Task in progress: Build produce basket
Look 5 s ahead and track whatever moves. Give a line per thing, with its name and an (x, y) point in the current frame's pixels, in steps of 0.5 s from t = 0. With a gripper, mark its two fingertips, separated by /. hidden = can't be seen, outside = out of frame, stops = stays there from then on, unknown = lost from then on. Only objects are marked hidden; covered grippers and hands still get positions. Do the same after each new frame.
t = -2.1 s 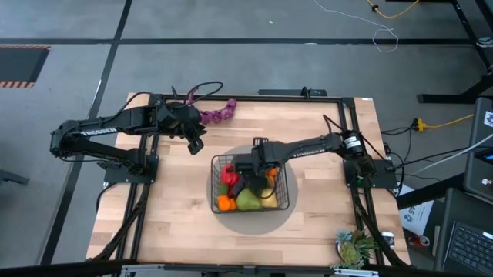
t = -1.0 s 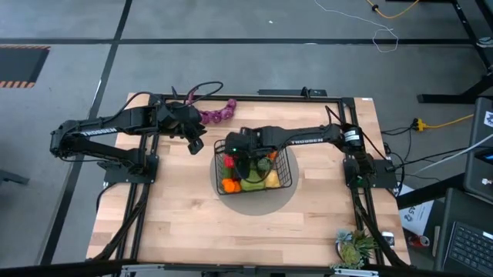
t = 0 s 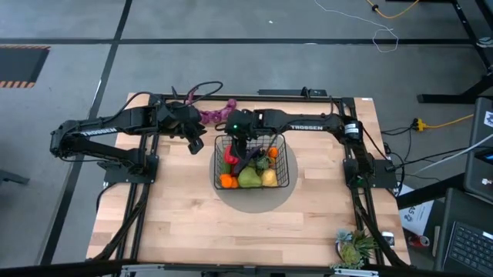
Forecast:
string of purple onions: (206, 112) (206, 112) (206, 112) (206, 112) (207, 113) (209, 114) (211, 114) (218, 105) (219, 113) (226, 123) (238, 138)
robot's left gripper: (205, 128)/(207, 131) (200, 117)/(203, 119) (197, 93)/(200, 94) (191, 96)/(197, 97) (189, 103)/(195, 104) (192, 104)/(193, 104) (200, 91)/(201, 91) (206, 73)/(207, 74) (214, 76)/(214, 76) (222, 82)/(223, 83) (233, 95)/(234, 96)
robot's right gripper: (232, 141)/(234, 133) (260, 107)/(264, 98) (296, 97)/(301, 89) (299, 124)/(303, 117) (298, 146)/(302, 139) (294, 161)/(298, 153) (295, 166)/(298, 158) (294, 166)/(297, 158) (314, 187)/(312, 179) (309, 159)/(309, 149) (304, 146)/(306, 135)

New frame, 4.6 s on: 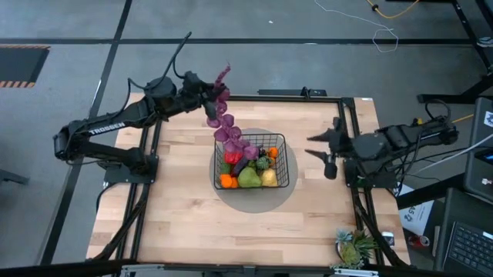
string of purple onions: (228, 125) (241, 141) (251, 149) (255, 151) stops
robot's left gripper: (224, 84)/(225, 85) (239, 98)/(239, 100) (259, 114)/(260, 115) stops
robot's right gripper: (306, 152)/(308, 141) (303, 145)/(306, 135) (304, 145)/(307, 135) (319, 139)/(324, 130) (311, 160)/(312, 150) (309, 164)/(308, 154) (305, 165)/(305, 156) (304, 167)/(303, 158) (311, 166)/(309, 157) stops

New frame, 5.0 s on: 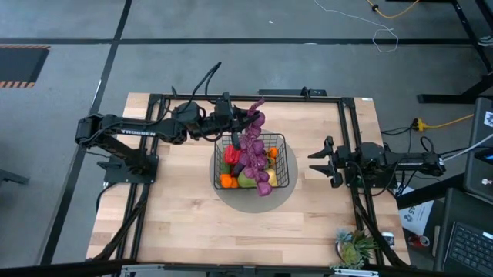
robot's left gripper: (259, 113)/(259, 114) (259, 113)/(259, 114) (259, 113)/(259, 114) (259, 113)/(259, 114) (246, 103)/(247, 104) (233, 113)/(234, 114) (238, 121)/(239, 122) (239, 124)/(241, 125) (237, 123)/(242, 126) (231, 125)/(239, 128) (238, 126)/(245, 130)

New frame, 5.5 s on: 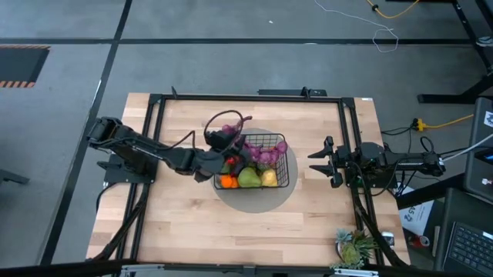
string of purple onions: (252, 148) (252, 147) (251, 146) (251, 146) (251, 146) (251, 145) (250, 144) (250, 145) (251, 153) (251, 161) (252, 167)
robot's left gripper: (240, 129)/(246, 132) (239, 140)/(245, 143) (236, 144)/(242, 146) (238, 152)/(243, 155) (234, 151)/(240, 153) (233, 153)/(237, 154) (234, 151)/(236, 151) (238, 151)/(238, 151) (249, 158)/(249, 158) (248, 174)/(248, 174) (245, 174)/(245, 174)

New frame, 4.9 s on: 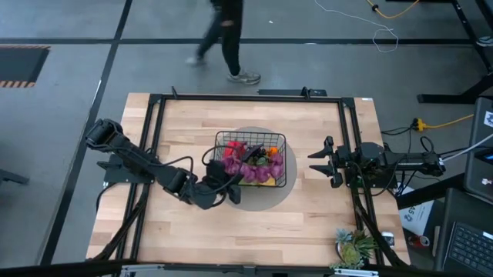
robot's left gripper: (245, 175)/(245, 175) (244, 171)/(245, 172) (245, 168)/(248, 171) (247, 168)/(250, 171) (248, 170)/(251, 173) (250, 190)/(252, 194) (242, 189)/(241, 195) (225, 170)/(225, 175) (214, 162)/(213, 167) (201, 158)/(200, 163) (199, 163)/(197, 168)

